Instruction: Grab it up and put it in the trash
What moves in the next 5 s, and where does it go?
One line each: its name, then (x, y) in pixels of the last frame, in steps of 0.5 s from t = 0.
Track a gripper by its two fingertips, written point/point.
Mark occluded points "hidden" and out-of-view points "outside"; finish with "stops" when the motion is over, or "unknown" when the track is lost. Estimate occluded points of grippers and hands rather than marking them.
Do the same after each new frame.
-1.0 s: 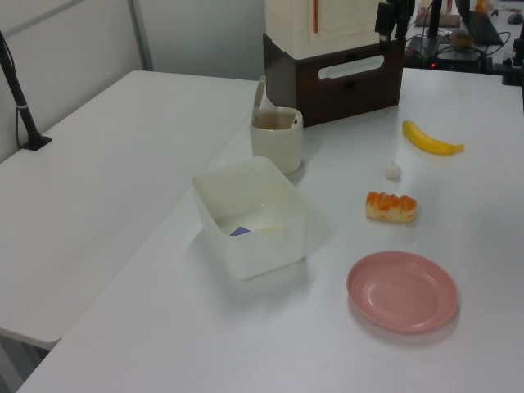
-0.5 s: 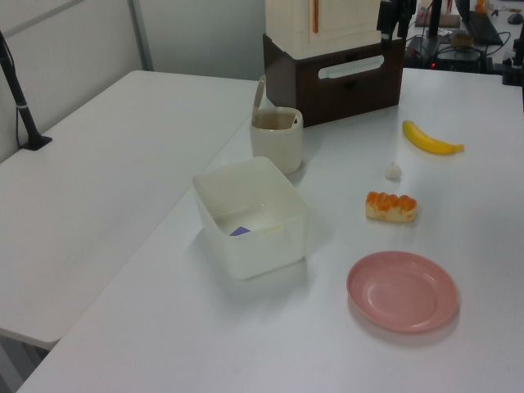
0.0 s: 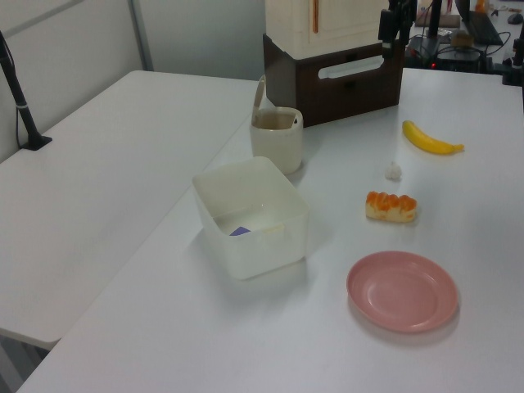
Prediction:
white crumpled paper ball: (393, 171) (393, 171) (393, 171) (393, 171) (393, 171) (393, 171) (393, 171) (394, 170) (385, 158) (349, 129) (305, 104)
gripper: (403, 44)/(388, 57) (404, 53)/(389, 66) (397, 84)/(384, 99) (414, 116)/(401, 132) (417, 132)/(405, 149) (404, 151)/(394, 169) (398, 152)/(389, 170) (401, 159)/(394, 177) (396, 167)/(394, 173) (347, 104)/(343, 107) (308, 79)/(301, 79)

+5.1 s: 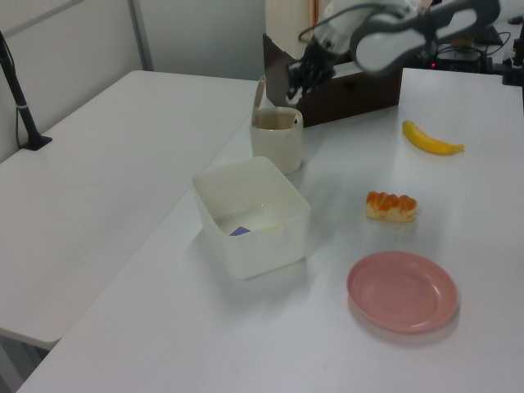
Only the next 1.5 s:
white crumpled paper ball: (293, 97) (282, 106) hidden hidden
gripper: (299, 94)/(291, 94) (285, 109)/(276, 109) (324, 109)/(299, 121) (376, 67)/(364, 82)

